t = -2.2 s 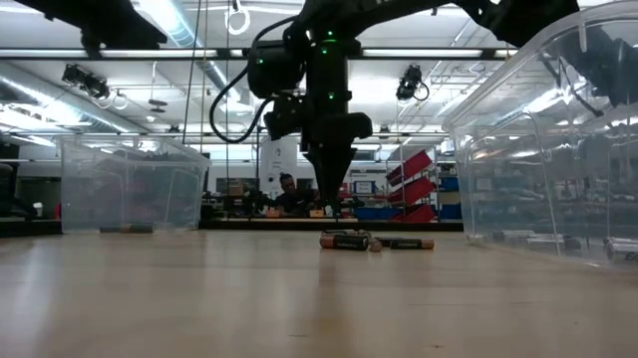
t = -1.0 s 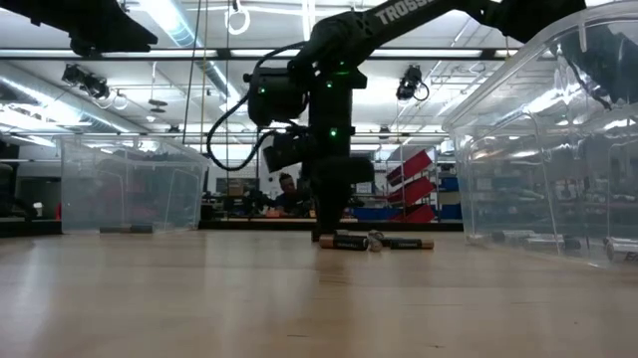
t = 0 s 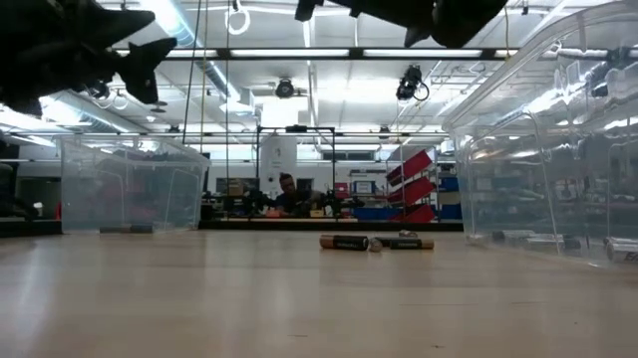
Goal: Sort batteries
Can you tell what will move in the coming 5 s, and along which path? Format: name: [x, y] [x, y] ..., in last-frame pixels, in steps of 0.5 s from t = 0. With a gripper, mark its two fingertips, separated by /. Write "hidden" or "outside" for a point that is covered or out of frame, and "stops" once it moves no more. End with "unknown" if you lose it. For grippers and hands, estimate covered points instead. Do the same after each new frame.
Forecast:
black and copper battery: hidden hidden hidden hidden hidden hidden hidden hidden hidden [158, 138] [152, 168]
black and copper battery: [408, 236] [426, 237] [446, 237] [462, 237] [475, 238] [479, 238] stops
robot's left gripper: [176, 42]/[156, 18] [188, 31]/[170, 8] [231, 4]/outside outside outside outside outside [237, 14]/[236, 11] [164, 123]/[166, 123] [156, 136]/[160, 136] [153, 138]/[161, 137]
robot's right gripper: outside outside outside outside outside outside outside [291, 7]/[296, 18] [342, 65]/[344, 73] [347, 72]/[349, 80] [353, 77]/[354, 87]

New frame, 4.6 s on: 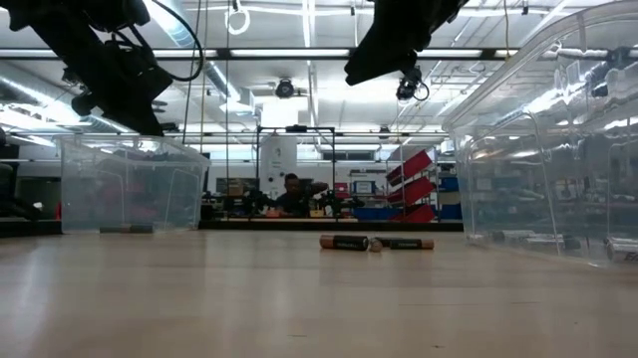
black and copper battery: [158, 138] [150, 176] [142, 214] [139, 229] stops
black and copper battery: [344, 242] [344, 242] [344, 242] [344, 242] [344, 242] [344, 242] [344, 242] [344, 242] [344, 242] [343, 242] [323, 177]
robot's left gripper: [155, 137]/[159, 136] [153, 138]/[161, 137] [181, 113]/[188, 109] [214, 74]/[214, 67] [272, 86]/[267, 83] [331, 122]/[328, 122] [341, 207]/[335, 214] [339, 217]/[331, 226] [339, 239]/[330, 249] [323, 258]/[322, 259] [312, 198]/[310, 198]
robot's right gripper: [347, 72]/[349, 80] [353, 78]/[354, 88] [351, 78]/[352, 87] [390, 93]/[389, 103] [442, 21]/[433, 41] outside outside outside outside outside outside

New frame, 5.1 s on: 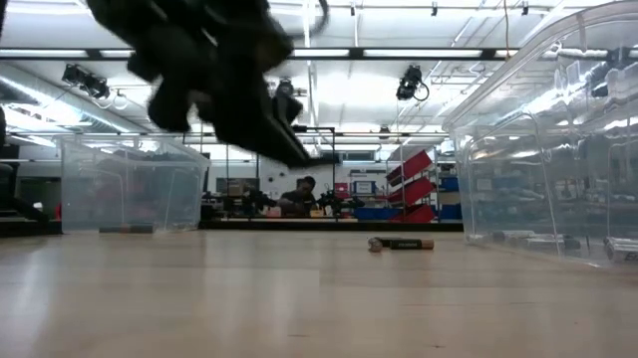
black and copper battery: [318, 161] [235, 82] [139, 113] [127, 166] [116, 218] [114, 229] stops
black and copper battery: [375, 244] [375, 244] [375, 244] [375, 244] [375, 244] [375, 244] [375, 244] [375, 244] [353, 231] [285, 165] [229, 101]
robot's left gripper: [307, 163]/[305, 163] [232, 83]/[232, 82] [132, 112]/[133, 112] [118, 117]/[129, 119] [175, 82]/[184, 81] [193, 66]/[199, 63] [189, 73]/[193, 70] [177, 61]/[181, 60] [176, 62]/[180, 60] [182, 67]/[184, 64] [183, 59]/[171, 51]
robot's right gripper: outside outside [394, 25]/[392, 32] [384, 50]/[384, 56] outside [301, 66]/[303, 69] [382, 183]/[371, 183] [387, 246]/[368, 242] [367, 254]/[360, 252] [309, 207]/[308, 206] [205, 73]/[205, 73]

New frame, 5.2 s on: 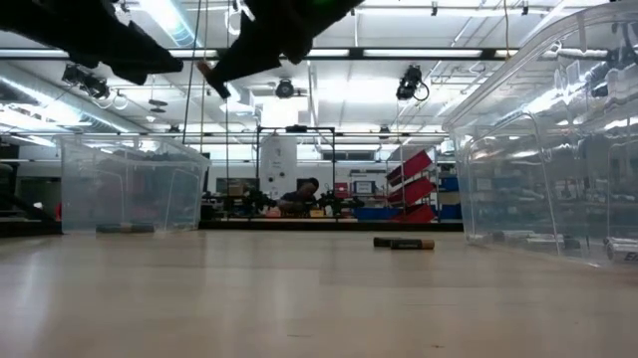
black and copper battery: [213, 80] [208, 67] [208, 66] [206, 67] [193, 71] [119, 99] [101, 113] [103, 147] [108, 191] [112, 229] [112, 229]
robot's left gripper: [181, 66]/[169, 58] [196, 57]/[188, 49] [203, 50]/[198, 45] [203, 50]/[203, 49] [194, 52]/[194, 52] [116, 87]/[116, 87] [104, 106]/[105, 106] [102, 107]/[108, 106] [143, 83]/[148, 80] [182, 66]/[185, 63] [179, 65]/[184, 63]
robot's right gripper: [213, 77]/[213, 77] [206, 63]/[206, 63] [206, 63]/[206, 63] [205, 64]/[207, 63] [275, 72]/[281, 73] [308, 70]/[313, 73] [304, 65]/[309, 68] [304, 65]/[309, 68] [337, 92]/[336, 95] [371, 176]/[369, 173] [326, 188]/[326, 186]

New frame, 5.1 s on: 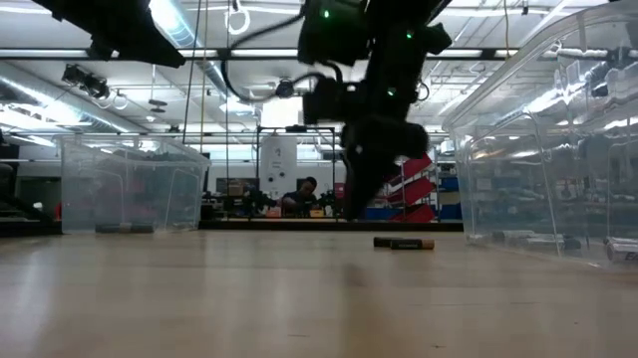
black and copper battery: [393, 242] [393, 242] [393, 242] [392, 242] [380, 232] [303, 99] hidden hidden hidden hidden hidden
robot's left gripper: [179, 65]/[184, 63] [179, 65]/[184, 63] [178, 68]/[182, 66] [177, 69]/[181, 68] [177, 71]/[182, 69] [191, 76]/[193, 72] outside outside outside outside outside
robot's right gripper: [346, 216]/[343, 212] [393, 226]/[386, 220] [376, 225]/[370, 220] [388, 261]/[382, 253] [373, 254]/[372, 253] [289, 102]/[289, 102] outside outside outside outside outside

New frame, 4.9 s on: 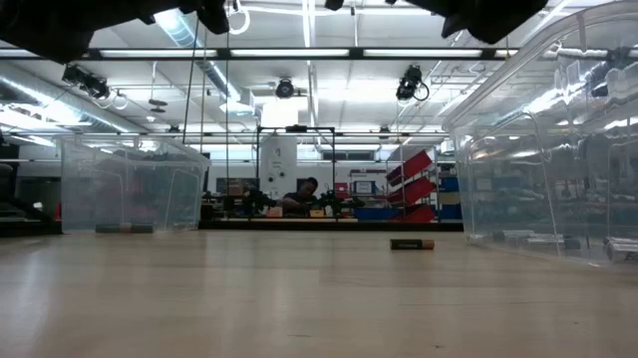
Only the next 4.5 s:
black and copper battery: hidden [196, 42] [143, 106] [126, 160] [108, 229] stops
black and copper battery: [412, 244] [412, 244] [412, 244] [412, 244] [412, 244] [412, 244] [412, 244] [412, 244] [401, 238] [379, 226]
robot's left gripper: outside [192, 50]/[193, 50] [139, 112]/[141, 112] [132, 121]/[139, 119] [164, 96]/[172, 91] [205, 60]/[209, 53] [206, 68]/[209, 62] [205, 70]/[209, 64] [205, 70]/[209, 64] [211, 53]/[207, 44]
robot's right gripper: outside outside outside outside [313, 25]/[316, 33] [333, 129]/[332, 131] [408, 217]/[399, 215] [411, 257]/[403, 251] [409, 267]/[407, 266] [352, 184]/[352, 184]

